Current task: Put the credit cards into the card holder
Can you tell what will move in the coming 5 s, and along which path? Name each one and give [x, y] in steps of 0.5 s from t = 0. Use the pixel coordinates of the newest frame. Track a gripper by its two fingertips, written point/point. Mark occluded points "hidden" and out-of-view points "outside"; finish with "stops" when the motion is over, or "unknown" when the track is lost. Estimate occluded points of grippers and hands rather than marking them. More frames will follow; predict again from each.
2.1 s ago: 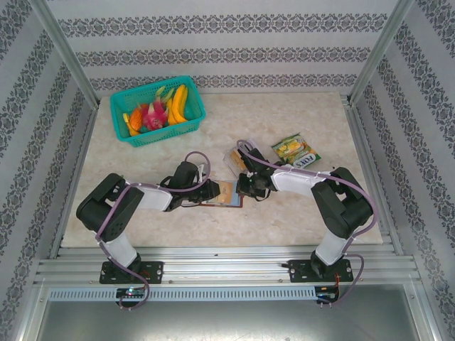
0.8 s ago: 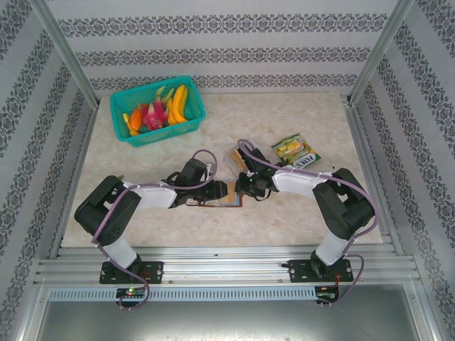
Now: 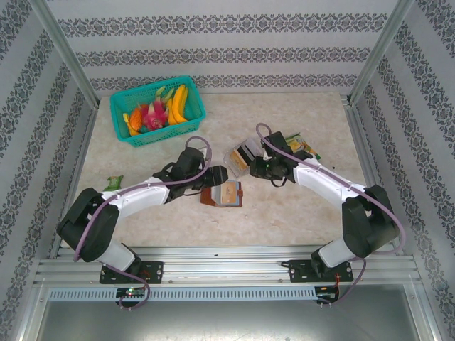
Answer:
robot's left gripper: [215, 177]/[227, 175] [220, 159]/[232, 155] [221, 162]/[231, 157] [222, 165]/[232, 159] [223, 166]/[232, 160] [225, 166]/[233, 160] [225, 166]/[233, 160] [225, 166]/[234, 160] [224, 166]/[233, 160] [222, 162]/[233, 155] [222, 152]/[232, 144]
robot's right gripper: [253, 171]/[259, 172] [255, 157]/[262, 158] [249, 151]/[256, 150] [245, 153]/[252, 151] [245, 156]/[252, 153] [245, 156]/[252, 152] [247, 153]/[251, 151] [248, 149]/[250, 149] [248, 146]/[248, 146] [256, 149]/[256, 149] [251, 150]/[251, 150]

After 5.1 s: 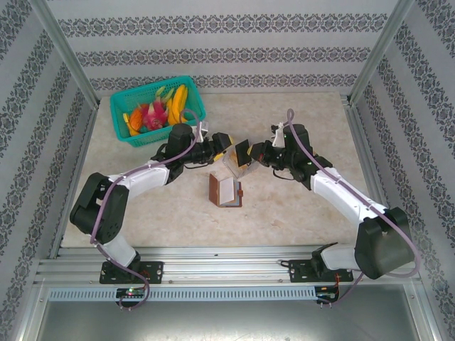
black credit card: [242, 153] [237, 149] [236, 144] [244, 154] [249, 176] [244, 192] [236, 190] [228, 188] [223, 187] stops
robot's left gripper: [226, 151]/[234, 142] [234, 146]/[237, 140] [237, 139]/[237, 138] [235, 144]/[238, 136] [202, 177]/[219, 172] [204, 189]/[210, 188] [206, 192]/[207, 192] [207, 195]/[208, 195] [203, 193]/[211, 190] [201, 188]/[214, 184] [203, 192]/[205, 192]
robot's right gripper: [249, 152]/[249, 152] [243, 147]/[243, 147] [241, 144]/[242, 146] [243, 145]/[243, 145] [253, 187]/[253, 187] [248, 194]/[248, 194] [239, 189]/[239, 189] [224, 184]/[224, 184] [231, 186]/[231, 186] [221, 187]/[221, 187] [222, 188]/[222, 188]

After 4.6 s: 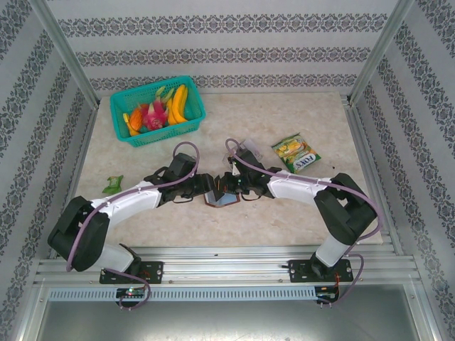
black credit card: [218, 188] [223, 189] [227, 188] [229, 187] [226, 188] [224, 188] [221, 189] [221, 185] [220, 181] [216, 185] [212, 187]
robot's left gripper: [202, 188]/[213, 185] [203, 192]/[205, 191] [203, 193]/[211, 190] [205, 191]/[213, 189] [201, 190]/[213, 186] [202, 182]/[209, 179] [209, 192]/[214, 187] [214, 188]/[218, 183] [215, 183]/[216, 182] [212, 185]/[212, 184] [208, 188]/[208, 187]
robot's right gripper: [220, 187]/[220, 187] [225, 189]/[225, 189] [229, 188]/[229, 188] [229, 187]/[229, 187] [223, 185]/[223, 185] [218, 189]/[218, 189] [224, 188]/[224, 188] [223, 182]/[223, 182] [224, 182]/[225, 183] [227, 178]/[231, 180] [232, 193]/[235, 194]

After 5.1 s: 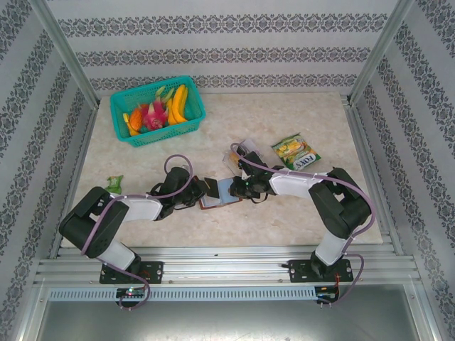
black credit card: [211, 188] [214, 189] [216, 190] [218, 192] [220, 193] [223, 193] [226, 194] stops
robot's left gripper: [208, 188]/[208, 188] [209, 190]/[209, 190] [211, 191]/[211, 191] [215, 192]/[216, 192] [214, 197]/[217, 195] [215, 195]/[219, 193] [218, 196]/[224, 193] [217, 195]/[223, 192] [220, 194]/[226, 191] [220, 193]/[227, 189] [210, 192]/[214, 190]
robot's right gripper: [233, 193]/[235, 193] [234, 193]/[236, 193] [234, 193]/[236, 194] [233, 193]/[236, 194] [235, 191]/[240, 192] [239, 192]/[243, 193] [238, 192]/[242, 193] [239, 192]/[243, 194] [238, 193]/[242, 194] [240, 190]/[246, 192] [232, 192]/[232, 192]

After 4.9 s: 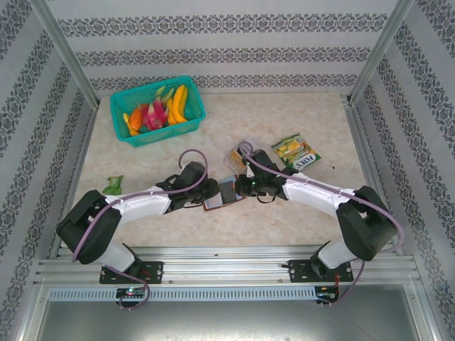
brown leather card holder: [222, 193] [222, 193] [222, 192] [220, 189] [219, 188] [218, 188] [217, 187] [217, 187] [216, 186] [215, 185] [215, 189]
black credit card: [227, 192] [227, 192] [226, 190] [224, 184] [222, 183] [221, 182] [220, 182] [220, 181] [218, 180] hidden hidden
robot's left gripper: [212, 191]/[217, 188] [208, 197]/[210, 196] [210, 196]/[211, 196] [210, 196]/[210, 196] [210, 196]/[210, 196] [209, 196]/[210, 195] [209, 196]/[210, 195] [209, 196]/[210, 195] [209, 196]/[210, 195] [210, 195]/[210, 195] [205, 198]/[206, 198]
robot's right gripper: [237, 189]/[238, 189] [220, 198]/[220, 198] [224, 197]/[224, 197] [229, 189]/[229, 189] [227, 189]/[227, 189] [225, 197]/[225, 197] [228, 187]/[228, 187] [225, 189]/[226, 189] [222, 187]/[223, 187] [221, 183]/[222, 183] [220, 168]/[226, 168]

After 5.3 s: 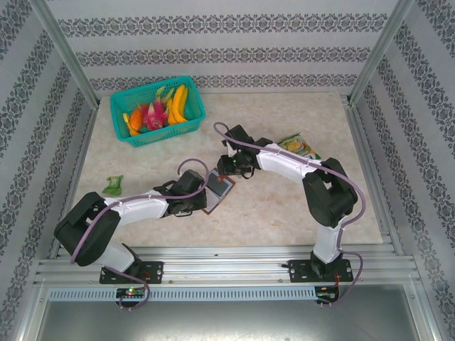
brown leather card holder: [215, 191] [209, 195] [205, 198] stops
black credit card: [217, 185] [213, 190] [210, 194] stops
robot's left gripper: [202, 201]/[203, 201] [195, 202]/[197, 202] [188, 186]/[195, 184] [206, 167]/[216, 162] [219, 160]/[231, 154] [221, 164]/[232, 157] stops
robot's right gripper: [222, 171]/[229, 170] [220, 182]/[228, 181] [223, 194]/[229, 194] [240, 170]/[249, 170] [257, 154]/[267, 154] [254, 148]/[265, 146] [253, 147]/[264, 145] [255, 146]/[262, 143] stops

